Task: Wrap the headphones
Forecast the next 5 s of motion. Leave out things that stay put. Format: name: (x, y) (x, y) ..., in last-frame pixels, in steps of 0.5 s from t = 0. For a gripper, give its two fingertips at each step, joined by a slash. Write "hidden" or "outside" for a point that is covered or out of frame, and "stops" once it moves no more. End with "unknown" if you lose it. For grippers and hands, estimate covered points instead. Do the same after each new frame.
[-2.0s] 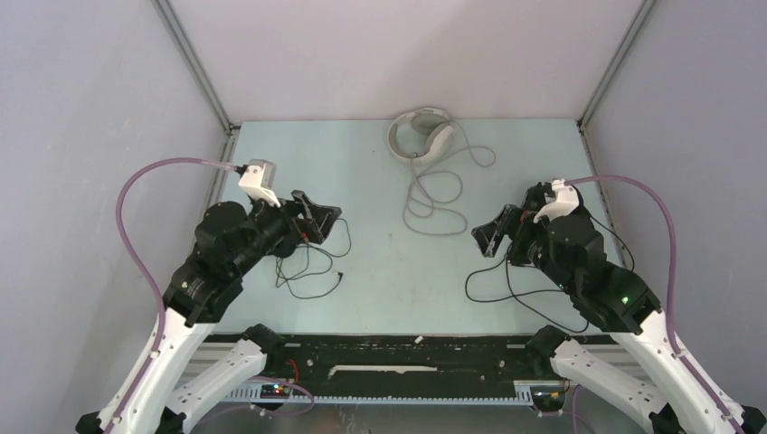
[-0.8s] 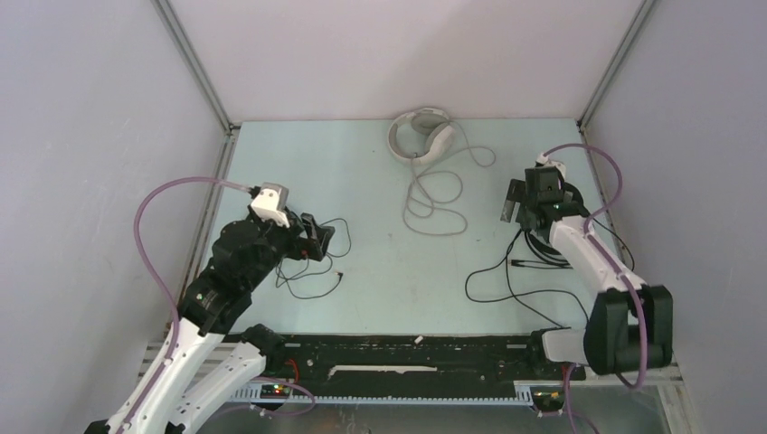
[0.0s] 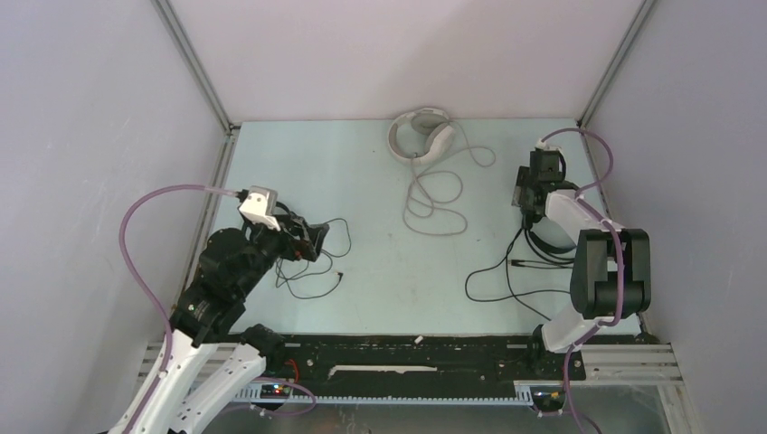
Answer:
black and blue wired headphones: (554, 222) (525, 213) (483, 200) (457, 194) (450, 192) (457, 189) (460, 187) (459, 187) (434, 198) (397, 213) (400, 222)
robot's left gripper: (294, 216)/(327, 224) (292, 215)/(326, 222) (321, 216)/(350, 223) (371, 209)/(399, 222) (404, 202)/(435, 220) (411, 196)/(444, 214) (406, 198)/(439, 214) (424, 211)/(442, 221) (406, 207)/(415, 210) (380, 209)/(388, 211) (383, 225)/(391, 229)
robot's right gripper: (522, 201)/(544, 205) (505, 192)/(517, 194) (466, 189)/(472, 195) (458, 170)/(458, 180) (464, 166)/(462, 177) (473, 164)/(470, 175) (479, 161)/(474, 171) (478, 162)/(473, 172) (474, 165)/(477, 184) (439, 196)/(462, 170) (420, 220)/(435, 183)

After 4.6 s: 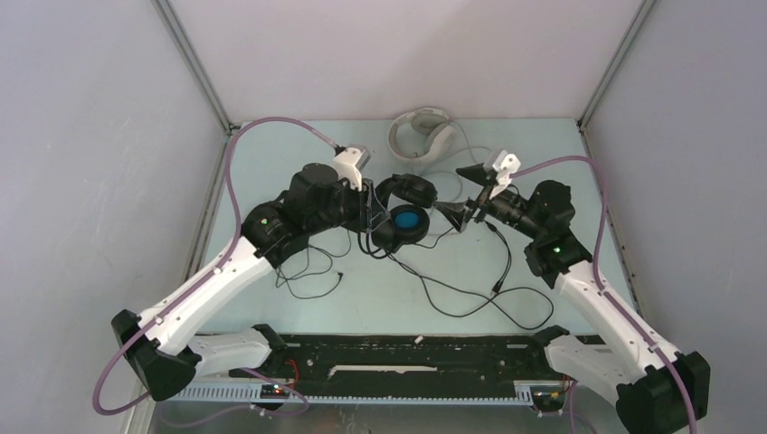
black and blue wired headphones: (398, 215) (400, 224) (402, 232) (402, 224) (401, 212) (399, 211) (398, 212) (399, 213) (400, 215) (397, 205) (387, 178)
robot's left gripper: (380, 211)/(389, 214) (383, 226)/(391, 229) (386, 228)/(393, 232) (356, 199)/(387, 209) (343, 180)/(381, 194) (355, 175)/(391, 191) (357, 175)/(377, 184) (349, 177)/(374, 189) (354, 185)/(362, 189) (356, 188)/(356, 188) (336, 173)/(336, 173)
robot's right gripper: (434, 201)/(456, 170) (420, 222)/(435, 185) (424, 217)/(433, 198) (429, 216)/(438, 204) (433, 208)/(446, 202) (432, 212)/(445, 207) (428, 215)/(440, 210) (427, 215)/(440, 210) (426, 216)/(439, 211) (425, 218)/(441, 211) (431, 215)/(458, 193)

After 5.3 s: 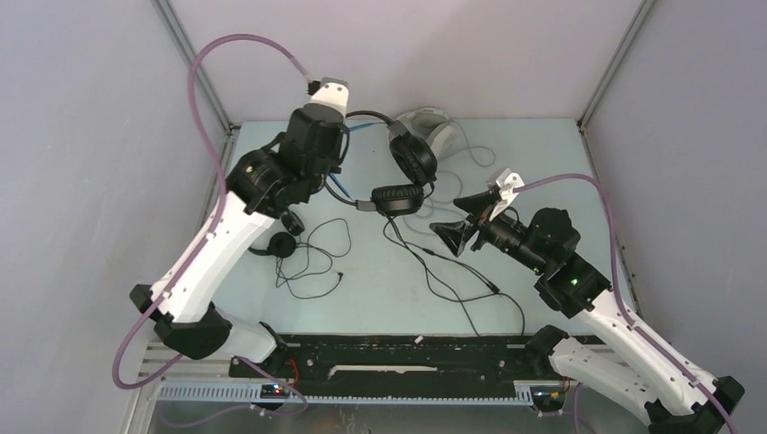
black and blue wired headphones: (382, 164) (379, 166) (381, 168) (373, 185) (345, 170) (317, 155) (287, 149) (258, 145) (281, 149) (314, 158) (329, 161)
robot's left gripper: (326, 146)/(326, 146) (321, 148)/(321, 148) (325, 153)/(325, 153) (318, 170)/(318, 170) (305, 168)/(305, 168) (276, 162)/(276, 162) (237, 161)/(237, 161) (197, 165)/(197, 165) (230, 159)/(230, 159) (277, 158)/(277, 158) (298, 153)/(298, 153)
robot's right gripper: (430, 223)/(452, 201) (396, 249)/(406, 226) (380, 234)/(389, 223) (427, 185)/(427, 185) (434, 201)/(434, 200) (549, 194)/(549, 194) (602, 198)/(602, 198) (638, 202)/(638, 202) (540, 150)/(569, 163) (420, 212)/(434, 180) (388, 229)/(393, 206)

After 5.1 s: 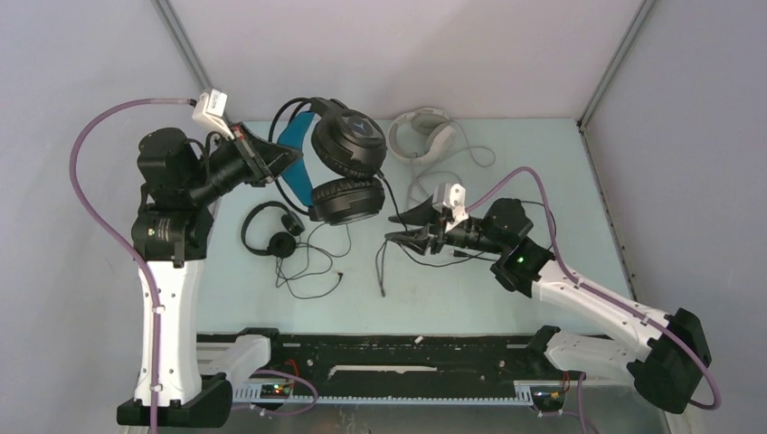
black and blue wired headphones: (331, 161) (331, 162) (347, 178) (369, 210) (389, 244) (396, 276) (374, 279) (369, 264) (371, 258) (376, 252) (380, 233)
robot's left gripper: (301, 151)/(301, 151) (307, 148)/(307, 148) (318, 159)/(318, 159) (349, 189)/(349, 189) (376, 215)/(376, 215) (379, 242)/(379, 242) (354, 236)/(354, 236) (346, 211)/(346, 211) (347, 207)/(347, 207) (346, 204)/(346, 204) (334, 198)/(334, 198)
robot's right gripper: (385, 232)/(388, 218) (383, 240)/(387, 226) (375, 239)/(377, 232) (385, 224)/(385, 224) (386, 224)/(386, 223) (402, 216)/(402, 216) (420, 238)/(421, 238) (422, 250)/(422, 250) (412, 239)/(412, 239) (404, 239)/(405, 239) (394, 242)/(394, 240)

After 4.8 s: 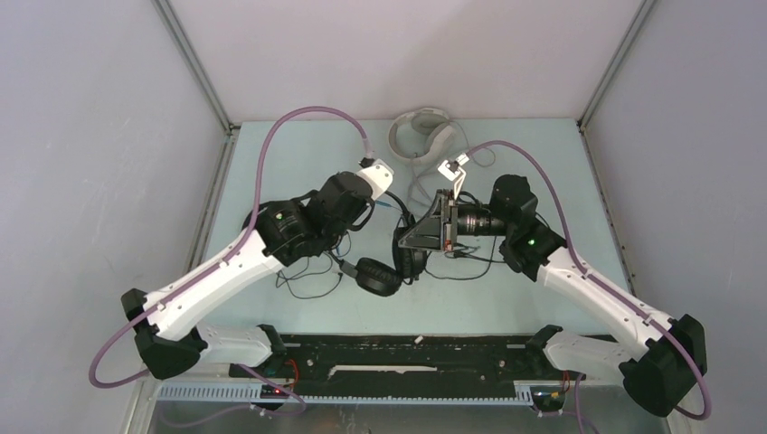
black and blue wired headphones: (379, 241) (382, 215) (379, 192) (379, 175) (379, 166) (357, 149) (322, 123) (327, 124) (330, 132) (331, 134) (333, 138)
robot's left gripper: (340, 199)/(340, 199) (329, 188)/(329, 188) (327, 186)/(327, 186) (328, 176)/(328, 176) (334, 174)/(334, 174) (311, 163)/(311, 163) (286, 141)/(286, 141) (289, 139)/(289, 139) (306, 142)/(306, 142) (298, 144)/(298, 144) (296, 153)/(296, 153)
robot's right gripper: (398, 242)/(398, 240) (381, 243)/(382, 241) (369, 249)/(371, 246) (369, 262)/(372, 255) (384, 270)/(387, 261) (408, 247)/(408, 247) (479, 242)/(479, 242) (511, 244)/(511, 244) (499, 235)/(500, 235) (480, 245)/(492, 247) (467, 227)/(489, 223)

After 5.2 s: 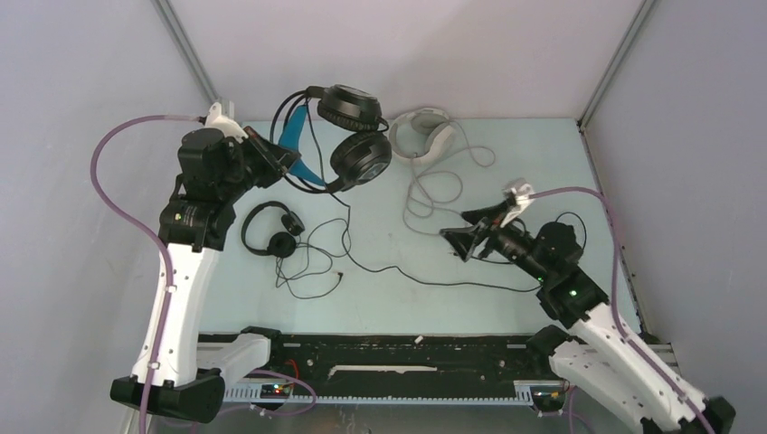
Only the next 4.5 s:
black and blue wired headphones: (334, 139) (350, 146) (352, 146) (352, 147) (351, 148) (347, 141) (331, 124) (323, 124) (343, 151) (362, 207)
robot's left gripper: (298, 153)/(298, 153) (316, 156)/(316, 156) (321, 157)/(321, 157) (322, 155)/(322, 155) (322, 169)/(322, 169) (311, 146)/(311, 146) (293, 139)/(293, 139) (270, 137)/(270, 137) (305, 150)/(305, 150) (324, 190)/(324, 190)
robot's right gripper: (440, 230)/(460, 214) (373, 260)/(382, 230) (363, 270)/(369, 247) (378, 274)/(380, 271) (405, 244)/(405, 244) (414, 237)/(414, 237) (416, 242)/(417, 242) (418, 242)/(418, 242) (420, 233)/(420, 233) (440, 202)/(440, 202)

